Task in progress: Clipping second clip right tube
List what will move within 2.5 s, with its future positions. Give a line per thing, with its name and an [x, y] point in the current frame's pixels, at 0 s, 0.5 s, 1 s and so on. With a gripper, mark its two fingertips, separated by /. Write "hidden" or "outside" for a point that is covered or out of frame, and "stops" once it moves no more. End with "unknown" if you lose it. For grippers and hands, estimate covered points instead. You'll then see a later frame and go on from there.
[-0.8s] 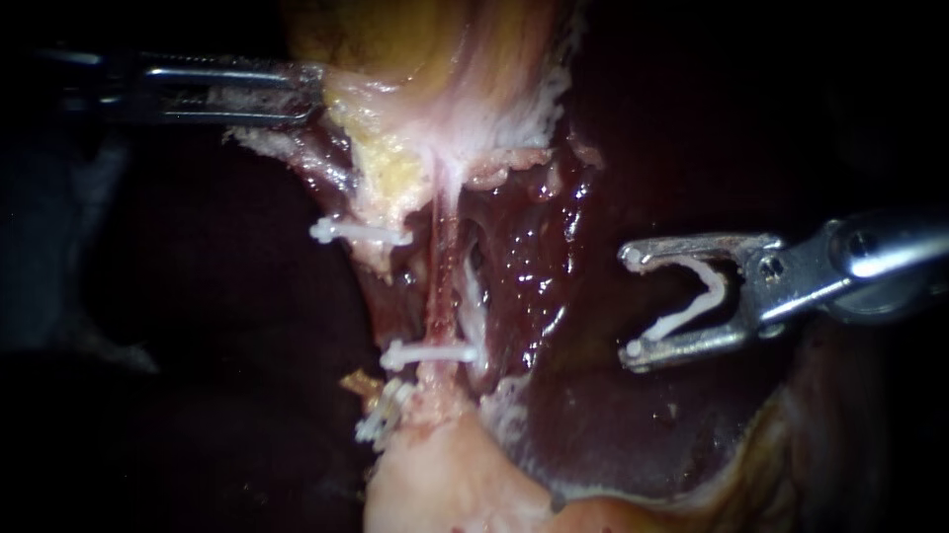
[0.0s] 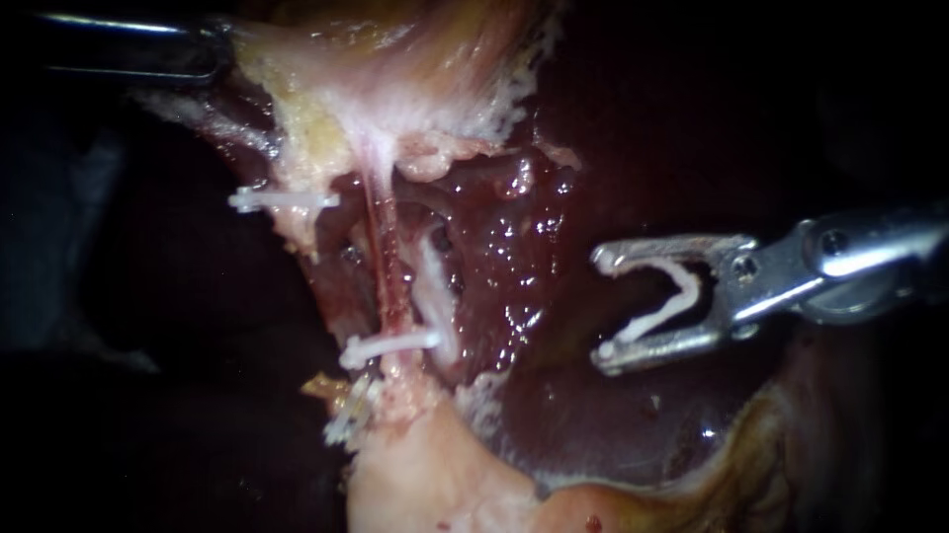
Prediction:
white surgical clip: [655, 305] [566, 311] [476, 318] [387, 324] [382, 346] [378, 364]
right gripper: [595, 258]/[596, 361] [512, 270]/[507, 364] [429, 283]/[418, 366] [346, 296]/[329, 369] [332, 321]/[323, 392] [322, 341]/[317, 410]

